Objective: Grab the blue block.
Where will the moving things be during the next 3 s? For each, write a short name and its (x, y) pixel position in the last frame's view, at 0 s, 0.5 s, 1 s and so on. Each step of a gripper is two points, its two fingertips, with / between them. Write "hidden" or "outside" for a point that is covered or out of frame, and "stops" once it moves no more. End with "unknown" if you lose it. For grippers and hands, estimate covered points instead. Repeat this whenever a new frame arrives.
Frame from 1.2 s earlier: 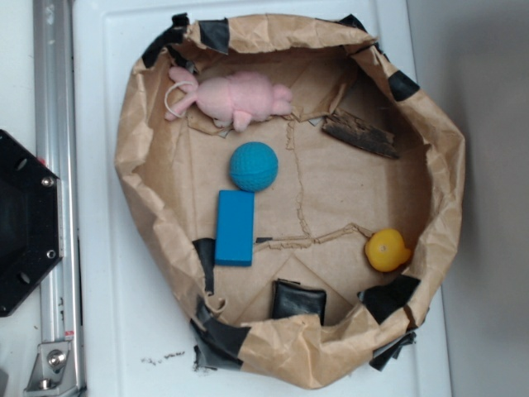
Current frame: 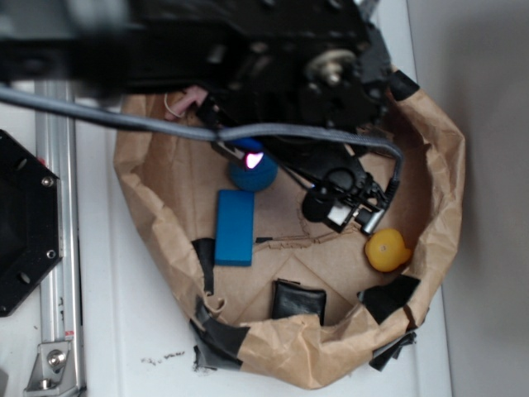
blue rectangular block: (235, 227) (236, 228) (241, 215) (249, 180) (280, 146) hidden (295, 156)
robot's right gripper: (251, 160)/(323, 214) (212, 226)/(280, 257) (205, 230)/(259, 258) (215, 185)/(258, 225) (292, 139)/(316, 213) (322, 168)/(326, 248) (318, 131)/(326, 210)

